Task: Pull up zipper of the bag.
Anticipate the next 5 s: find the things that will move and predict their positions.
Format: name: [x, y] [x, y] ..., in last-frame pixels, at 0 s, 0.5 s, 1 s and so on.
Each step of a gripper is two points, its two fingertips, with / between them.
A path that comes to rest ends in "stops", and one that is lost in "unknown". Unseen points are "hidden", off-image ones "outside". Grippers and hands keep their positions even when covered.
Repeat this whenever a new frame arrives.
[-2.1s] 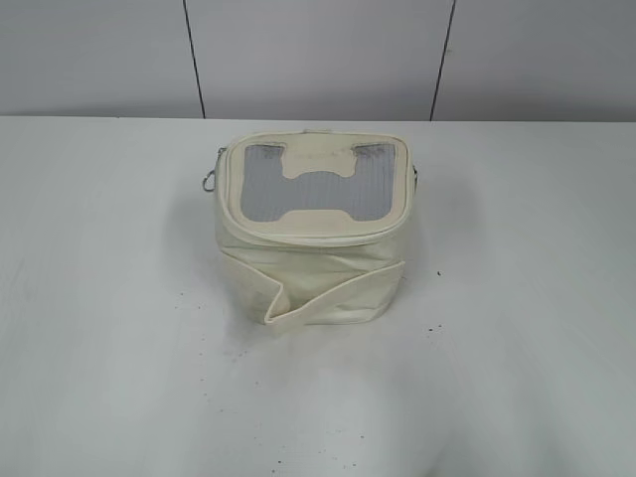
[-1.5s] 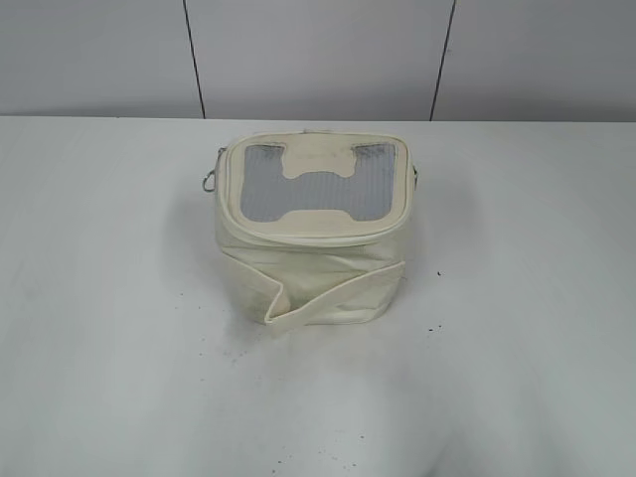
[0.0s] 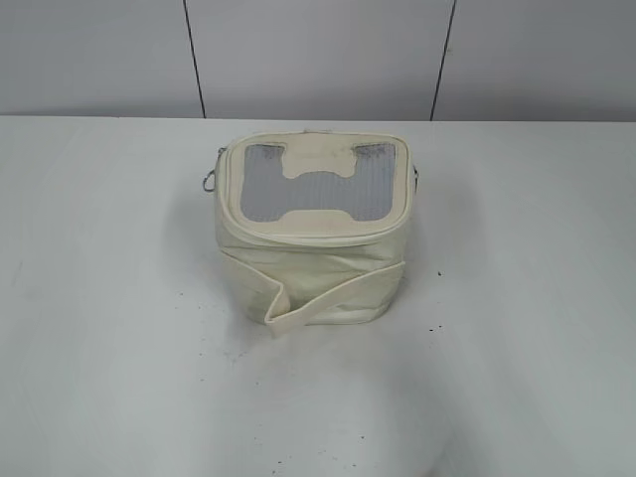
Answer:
robot's left gripper: outside outside [45, 135]/[68, 126] [156, 143]/[176, 137] [179, 171]/[197, 167] [173, 184]/[191, 183] [173, 186]/[191, 185] [173, 184]/[191, 183] [168, 180]/[191, 179] stops
robot's right gripper: outside [622, 151]/outside [422, 55]/[474, 26] [291, 62]/[325, 44] [230, 103]/[258, 84] [236, 138]/[261, 121] [253, 112]/[277, 95] [261, 114]/[284, 100] [253, 127]/[277, 115] [251, 118]/[275, 108] [247, 120]/[274, 109]

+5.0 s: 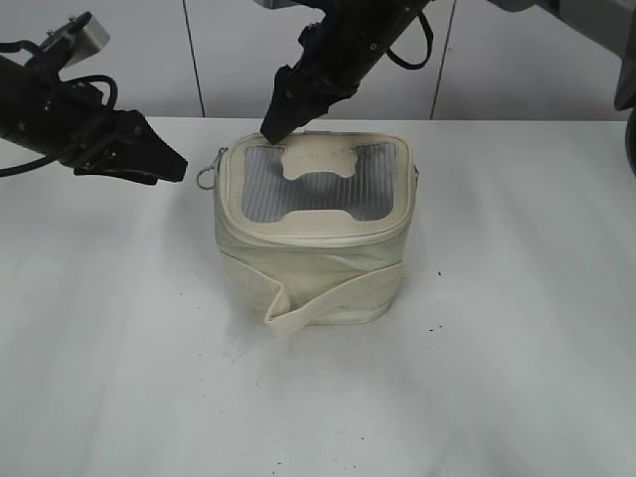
metal ring zipper pull: [209, 173] [206, 169] [205, 162] [205, 162] [205, 162] [205, 162] [207, 167] [198, 164] [207, 233] [330, 259] [339, 256]
robot's left gripper: [168, 180]/[191, 179] [168, 180]/[191, 179] [157, 159]/[184, 169] [170, 136]/[190, 169] [191, 136]/[212, 170] [203, 160]/[220, 190] [214, 188]/[214, 189] [198, 177]/[198, 177] [194, 264]/[194, 264] [338, 299]/[338, 299] [336, 299]/[336, 299]
robot's right gripper: [247, 119]/[274, 108] [251, 138]/[271, 128] [258, 136]/[260, 135] [257, 136]/[259, 135] [257, 136]/[259, 135] [257, 136]/[259, 135] [257, 136]/[259, 135] [256, 130]/[258, 129] stops

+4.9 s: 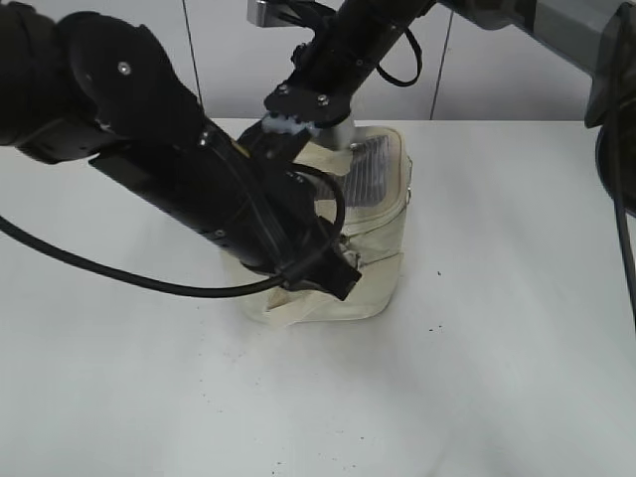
metal ring zipper pull: [347, 257] [298, 252] [277, 255] [314, 271] [313, 271] [313, 271] [313, 271] [317, 273] [325, 277] stops
robot's left gripper: [353, 293]/[353, 293] [290, 282]/[290, 282] [259, 284]/[259, 284] [242, 165]/[284, 196] [228, 60]/[273, 80] [307, 69]/[345, 85] [355, 107]/[384, 124] [359, 153]/[384, 168] [370, 162]/[373, 163] stops
robot's right gripper: [258, 130]/[261, 130] [261, 130]/[263, 129] [262, 130]/[264, 129] [262, 91]/[292, 86] [351, 78]/[384, 74] [462, 117]/[500, 118] [487, 157]/[527, 157] [488, 156]/[529, 156] [489, 174]/[529, 174] [443, 224]/[474, 215] [421, 218]/[446, 201]

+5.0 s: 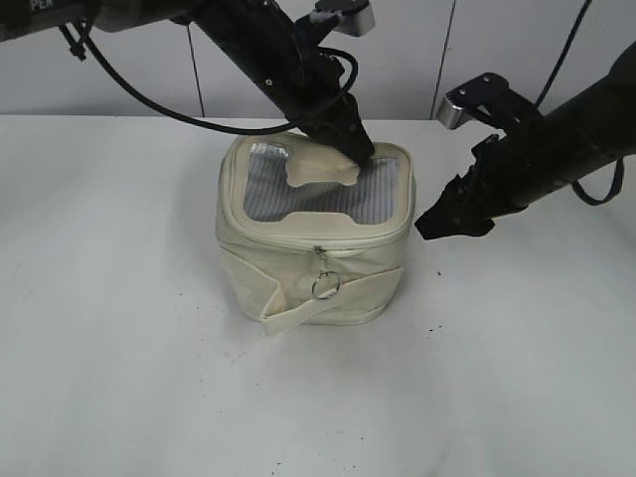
metal ring zipper pull: [326, 278] [326, 278] [326, 279] [325, 280] [323, 281] [320, 282] [304, 284] stops
metal ring zipper pull: hidden hidden hidden hidden [406, 264] hidden [325, 282] stops
robot's left gripper: [370, 166]/[372, 168] [370, 166]/[372, 167] [371, 166]/[373, 167] [372, 166]/[374, 168] [371, 167]/[373, 168] [372, 168]/[374, 169] [343, 126]/[363, 137] outside outside outside outside
robot's right gripper: [419, 218]/[444, 201] [402, 210]/[413, 202] [427, 207]/[427, 207] [427, 245]/[427, 245] [323, 285]/[323, 285] [270, 291]/[282, 285] [368, 183]/[431, 180] [592, 173]/outside outside outside outside

